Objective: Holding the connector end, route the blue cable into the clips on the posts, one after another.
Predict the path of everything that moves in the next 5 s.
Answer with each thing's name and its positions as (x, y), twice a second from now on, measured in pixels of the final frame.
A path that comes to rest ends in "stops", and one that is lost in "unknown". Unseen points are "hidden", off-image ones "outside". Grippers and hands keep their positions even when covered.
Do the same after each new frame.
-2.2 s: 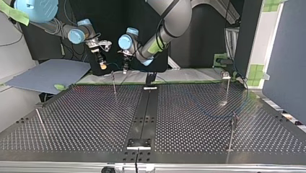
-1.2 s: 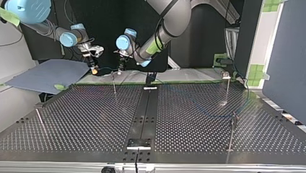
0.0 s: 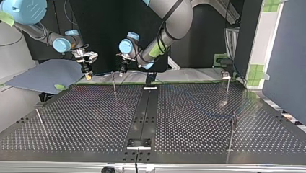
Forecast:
blue cable: (192, 97) (192, 97) (192, 97) (192, 97) (191, 97) (190, 98) (188, 101) (185, 104) stops
robot's left gripper: (121, 75) (121, 72) (122, 75) (122, 78) (124, 81) (126, 79) (127, 87) (129, 89) stops
robot's right gripper: (90, 76) (90, 76) (90, 76) (89, 77) (88, 78) (88, 77) (85, 81) (81, 84) (83, 84) (82, 87) (83, 87)

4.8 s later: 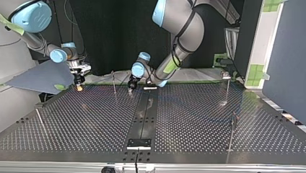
blue cable: (184, 104) (185, 105) (188, 99) (190, 97) stops
robot's left gripper: (130, 90) (132, 88) (126, 77) (122, 73) (120, 69) (118, 69) (115, 69) (115, 69) (114, 69) (112, 69) (117, 76)

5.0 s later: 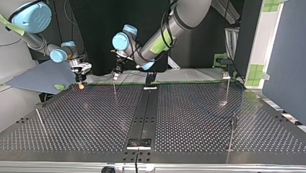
robot's left gripper: (117, 76) (125, 75) (129, 72) (134, 66) (142, 62) (151, 58) (159, 50) stops
robot's right gripper: (84, 85) (84, 85) (85, 81) (83, 80) (79, 81) (82, 82) (86, 86) stops

